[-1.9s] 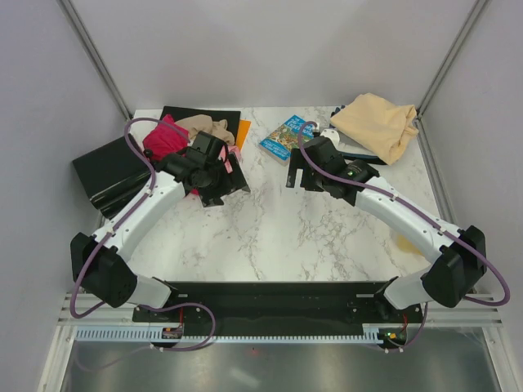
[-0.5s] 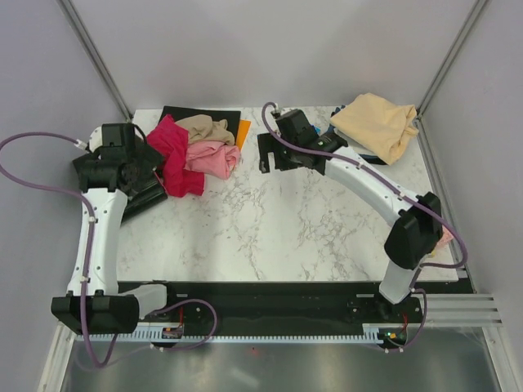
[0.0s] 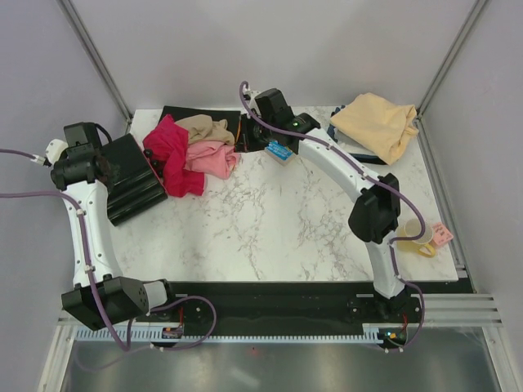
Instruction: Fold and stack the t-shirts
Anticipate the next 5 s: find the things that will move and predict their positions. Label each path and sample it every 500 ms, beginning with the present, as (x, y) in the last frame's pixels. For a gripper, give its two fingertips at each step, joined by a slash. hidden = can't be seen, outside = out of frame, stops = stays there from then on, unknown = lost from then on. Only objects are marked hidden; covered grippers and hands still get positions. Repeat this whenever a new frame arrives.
black drawer unit with pink fronts: (120, 179) (120, 179) (120, 179) (120, 179) (120, 179) (130, 173) (152, 172) (157, 171) stops
red t-shirt: (172, 158) (172, 158) (172, 158) (172, 158) (172, 158) (178, 156) (192, 151) stops
pink t-shirt: (208, 158) (208, 158) (208, 158) (208, 158) (208, 158) (211, 157) (216, 153) stops
robot's left gripper: (108, 184)/(109, 183) (92, 186)/(92, 186) (75, 182)/(75, 182) (65, 192)/(65, 192) (74, 188)/(74, 188) (83, 179)/(83, 179) (110, 185)/(110, 185) (79, 129)/(86, 120) (125, 113)/(129, 110) (138, 130)/(138, 130) (134, 128)/(134, 128)
robot's right gripper: (235, 150)/(235, 150) (230, 175)/(230, 175) (268, 184)/(268, 184) (272, 187)/(272, 187) (273, 190)/(273, 190) (276, 193)/(276, 193) stops

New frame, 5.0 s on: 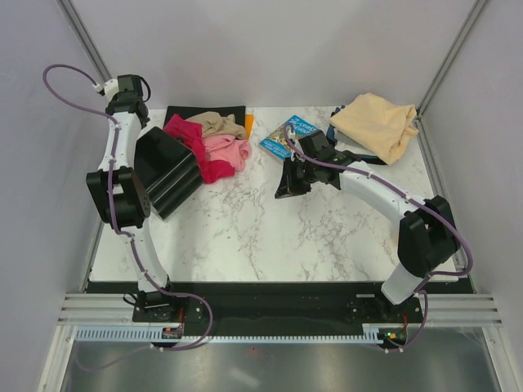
black drawer unit with pink fronts: (157, 171) (164, 179) (183, 204) (196, 227) (199, 232) stops
robot's left gripper: (134, 130)/(134, 130) (149, 140)/(149, 140) (200, 182)/(200, 182) (224, 170)/(229, 170) (179, 185)/(188, 181) (159, 211)/(170, 204) (158, 214)/(169, 207) (159, 215)/(171, 207) (163, 215)/(170, 211) (207, 197)/(209, 197) (198, 191)/(212, 185)
robot's right gripper: (276, 196)/(276, 196) (276, 197)/(276, 197) (276, 193)/(276, 193) (281, 182)/(286, 182) (269, 193)/(277, 192) (246, 209)/(254, 207) (235, 216)/(247, 213) (228, 221)/(240, 217) stops

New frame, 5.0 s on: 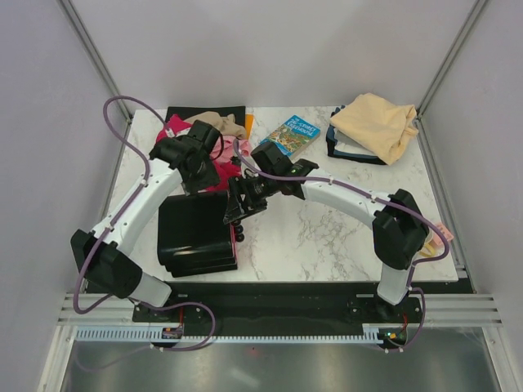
black drawer unit with pink fronts: (198, 233) (198, 233) (198, 233) (199, 232) (208, 224) (217, 217) (233, 213) (239, 217) stops
robot's left gripper: (198, 191)/(212, 185) (163, 208)/(177, 198) (148, 222)/(161, 210) (158, 223)/(171, 211) (161, 221)/(174, 210) (186, 196)/(201, 190) (257, 173)/(272, 173) (283, 184)/(298, 185) (235, 154)/(250, 150) (192, 188)/(209, 182) (192, 208)/(209, 202)
robot's right gripper: (225, 221)/(237, 218) (228, 217)/(240, 214) (240, 209)/(253, 207) (233, 209)/(245, 207) (221, 215)/(233, 214) (237, 206)/(250, 206) (262, 200)/(277, 201) (280, 196)/(298, 197) (287, 185)/(304, 185) (281, 182)/(299, 181) (272, 184)/(288, 183)

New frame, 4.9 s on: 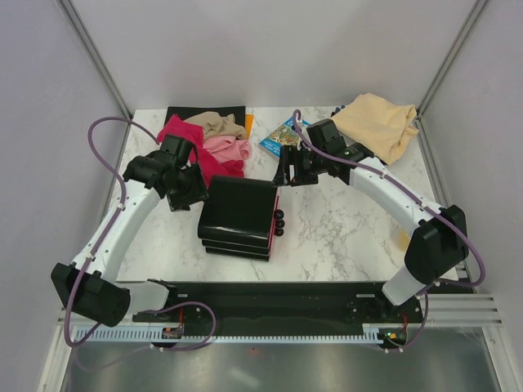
black drawer unit with pink fronts: (239, 217) (243, 215) (255, 209) (278, 196) (300, 190) (306, 191) (306, 191) (306, 191) (308, 190) (314, 188) (327, 187)
robot's left gripper: (190, 207)/(208, 201) (204, 212)/(220, 206) (226, 198)/(243, 193) (252, 169)/(268, 167) (294, 153)/(309, 153) (279, 151)/(296, 149) (231, 167)/(250, 164) (245, 201)/(264, 199) (256, 203)/(274, 201) (261, 199)/(279, 196) (273, 187)/(291, 185)
robot's right gripper: (273, 184)/(290, 184) (267, 189)/(283, 188) (276, 185)/(294, 184) (297, 184)/(316, 184) (314, 196)/(335, 197) (313, 174)/(334, 175) (306, 171)/(327, 170) (314, 180)/(336, 178) (318, 181)/(340, 180) (328, 177)/(351, 179) (333, 181)/(356, 184)

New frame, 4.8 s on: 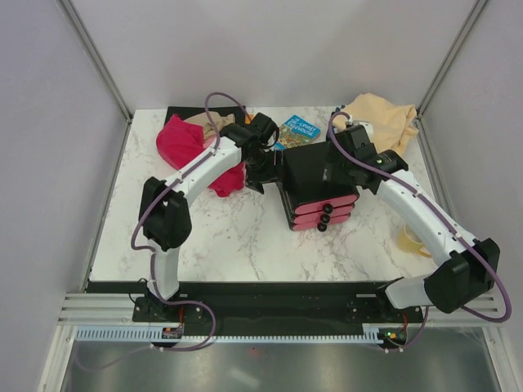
black drawer unit with pink fronts: (319, 186) (346, 188) (363, 189) (366, 189) (368, 190) (369, 190) (369, 190) (378, 190) (384, 190) stops
robot's left gripper: (266, 192)/(284, 190) (303, 190)/(320, 190) (313, 199)/(331, 199) (317, 200)/(334, 201) (306, 206)/(324, 208) (257, 187)/(276, 183) (220, 182)/(238, 175) (219, 187)/(237, 180) (216, 189)/(235, 182) (212, 191)/(230, 183) (188, 215)/(207, 205)
robot's right gripper: (328, 176)/(350, 179) (335, 190)/(358, 193) (328, 189)/(350, 193) (330, 189)/(352, 193) (328, 188)/(352, 192) (313, 177)/(336, 179) (303, 184)/(325, 184) (312, 185)/(334, 186) (310, 184)/(332, 186) (293, 163)/(312, 167) (275, 157)/(290, 162)

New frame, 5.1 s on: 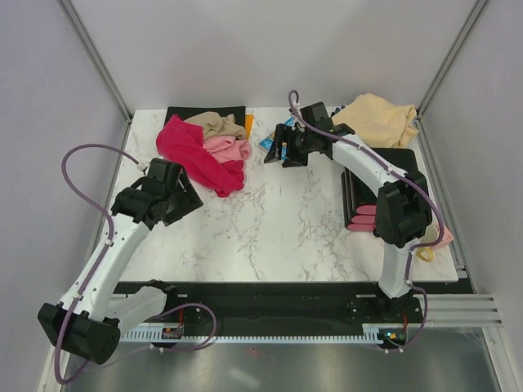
red t-shirt: (196, 157) (196, 157) (196, 157) (196, 157) (196, 157) (189, 154) (174, 171) (177, 202) (195, 228) stops
robot's left gripper: (182, 214)/(200, 203) (179, 157)/(194, 144) (184, 138)/(197, 126) (166, 141)/(179, 129) (173, 144)/(185, 134) (172, 144)/(172, 144) (140, 125)/(140, 125) (161, 177)/(161, 177) (178, 244)/(178, 244) (157, 237)/(173, 222) (160, 249)/(174, 233)
robot's right gripper: (266, 161)/(282, 165) (260, 193)/(278, 194) (271, 204)/(290, 204) (273, 205)/(292, 205) (275, 206)/(294, 207) (275, 208)/(294, 208) (281, 201)/(300, 202) (284, 195)/(302, 197) (277, 190)/(296, 193) (239, 205)/(256, 205) (212, 212)/(229, 210)

